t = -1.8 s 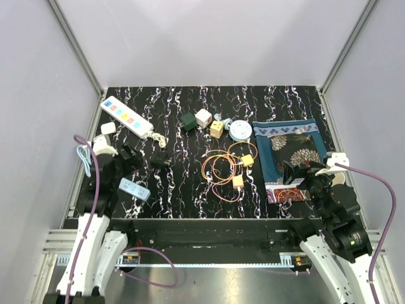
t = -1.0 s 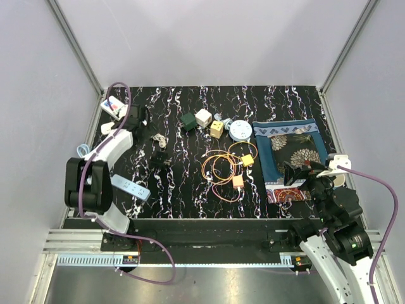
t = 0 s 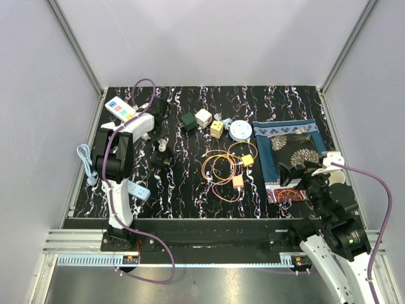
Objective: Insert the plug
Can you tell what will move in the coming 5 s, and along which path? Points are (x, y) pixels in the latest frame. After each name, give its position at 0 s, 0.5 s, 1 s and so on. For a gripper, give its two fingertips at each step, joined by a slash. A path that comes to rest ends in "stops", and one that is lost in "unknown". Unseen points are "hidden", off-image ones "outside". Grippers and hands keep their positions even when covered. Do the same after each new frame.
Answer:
white power strip with colored sockets: (131, 118) (158, 130) (177, 146) (185, 160) (187, 163) stops
black cube plug adapter: (160, 160) (160, 160) (160, 160) (160, 160) (160, 160) (160, 160) (160, 160) (160, 160) (160, 160) (165, 151) (182, 150)
left gripper: (153, 139)/(160, 132) (170, 153)/(180, 150) (183, 178)/(195, 176) (191, 197)/(203, 196) (191, 194)/(209, 189) (168, 176)/(188, 167) (151, 164)/(169, 159) (151, 160)/(168, 159) (153, 160)/(167, 160) (159, 153)/(171, 151) (177, 154)/(188, 148)
right gripper: (282, 186)/(279, 163) (282, 187)/(279, 164) (282, 189)/(278, 165) (281, 190)/(276, 166) (279, 190)/(273, 167) (269, 182)/(260, 163) (253, 171)/(243, 158) (250, 171)/(239, 161) (247, 172)/(234, 164) (244, 167)/(230, 158) (233, 151)/(219, 142)

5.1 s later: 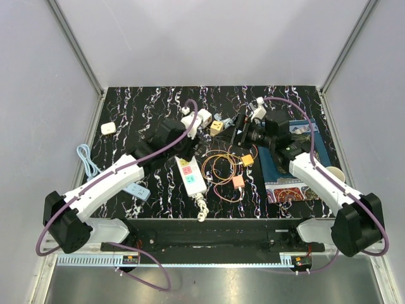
black cube plug adapter: (188, 151) (195, 150) (197, 150) (198, 148) (200, 144) (201, 150) (202, 150) (202, 148) (198, 147) (182, 151) (172, 147)
left gripper: (184, 156)/(194, 148) (193, 156)/(201, 145) (195, 155)/(203, 145) (194, 157)/(203, 144) (175, 159)/(187, 141) (196, 169)/(193, 145) (204, 166)/(199, 142) (206, 162)/(200, 141) (203, 156)/(204, 144) (181, 158)/(190, 147) (169, 154)/(179, 143)
right gripper: (229, 145)/(215, 136) (219, 143)/(210, 135) (211, 146)/(208, 137) (204, 149)/(205, 139) (203, 149)/(205, 138) (207, 159)/(208, 145) (208, 160)/(209, 144) (207, 159)/(208, 144) (206, 157)/(211, 141) (224, 167)/(217, 155) (234, 175)/(221, 165)

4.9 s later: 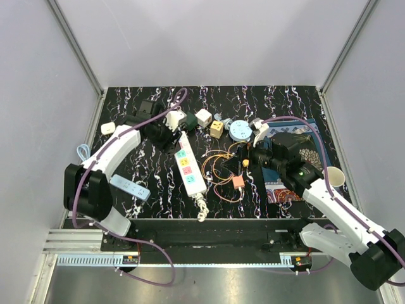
black cube plug adapter: (171, 148) (176, 145) (178, 143) stops
left gripper: (169, 154)/(179, 143) (172, 151)/(182, 140) (173, 148)/(184, 139) (173, 148)/(184, 139) (173, 148)/(184, 139) (174, 148)/(184, 139) (174, 149)/(185, 139) (174, 149)/(185, 139) (175, 151)/(186, 140) (170, 157)/(179, 142) (162, 167)/(164, 145)
right gripper: (234, 175)/(221, 164) (234, 179)/(219, 168) (232, 179)/(217, 169) (232, 179)/(217, 169) (232, 179)/(217, 169) (231, 179)/(217, 169) (231, 180)/(217, 170) (231, 180)/(216, 170) (231, 180)/(216, 170) (228, 172)/(216, 159) (223, 156)/(215, 140)

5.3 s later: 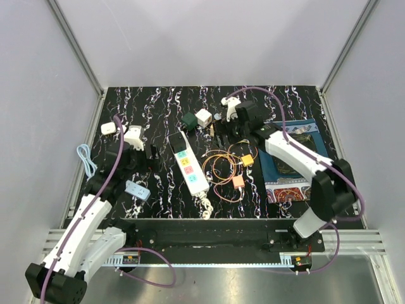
yellow cube plug adapter: (216, 129) (216, 129) (216, 129) (216, 129) (216, 129) (216, 129) (216, 129) (212, 136) (207, 143) (203, 148) (202, 149)
left gripper: (157, 172)/(155, 146) (158, 178)/(156, 153) (159, 179)/(158, 154) (161, 180)/(160, 155) (162, 179)/(160, 155) (163, 178)/(161, 152) (163, 176)/(161, 151) (175, 166)/(174, 142) (188, 155)/(187, 133) (199, 154)/(198, 131) (199, 156)/(202, 135)
right gripper: (220, 147)/(214, 129) (221, 139)/(214, 120) (221, 138)/(213, 121) (220, 138)/(213, 121) (219, 138)/(212, 122) (217, 138)/(212, 122) (216, 138)/(212, 123) (212, 144)/(209, 130) (209, 151)/(206, 137) (205, 156)/(203, 142) (205, 157)/(202, 144)

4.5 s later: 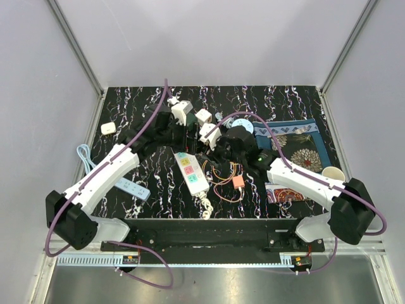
yellow cube plug adapter: (202, 148) (202, 149) (202, 151) (201, 152) (199, 150) (200, 145) (206, 144) (210, 144) (211, 145) (211, 147) (211, 152)
left gripper: (199, 154)/(199, 131) (199, 156)/(202, 135) (200, 157)/(205, 138) (199, 158)/(204, 141) (197, 155)/(197, 142) (197, 150)/(197, 140) (203, 149)/(201, 138) (206, 149)/(203, 137) (206, 150)/(202, 135) (205, 153)/(198, 134) (204, 163)/(202, 146)
right gripper: (205, 156)/(202, 143) (205, 157)/(202, 144) (205, 158)/(202, 145) (203, 159)/(202, 146) (201, 157)/(203, 146) (203, 149)/(208, 141) (214, 149)/(217, 137) (215, 155)/(219, 137) (215, 155)/(221, 138) (214, 156)/(221, 140) (213, 161)/(221, 144)

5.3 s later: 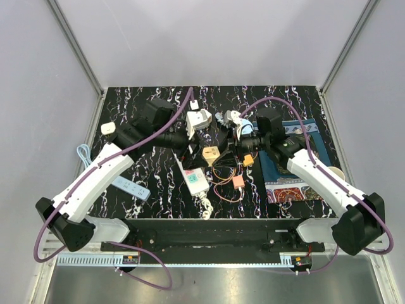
yellow cube plug adapter: (211, 155) (205, 162) (198, 169) (192, 165) (186, 160) (187, 157) (188, 158) (187, 160) (172, 169) (165, 171) (165, 172)
left gripper: (206, 165)/(205, 150) (198, 170)/(203, 157) (191, 176)/(200, 163) (186, 171)/(194, 159) (181, 166)/(189, 154) (182, 163)/(190, 151) (182, 163)/(191, 152) (182, 165)/(192, 153) (175, 172)/(192, 156) (174, 169)/(187, 148) (165, 170)/(159, 146)
right gripper: (213, 165)/(220, 146) (220, 171)/(217, 158) (227, 176)/(214, 170) (230, 180)/(216, 173) (234, 184)/(218, 174) (234, 184)/(218, 174) (234, 184)/(218, 174) (235, 185)/(219, 176) (236, 186)/(220, 177) (235, 186)/(219, 177) (230, 182)/(216, 174)

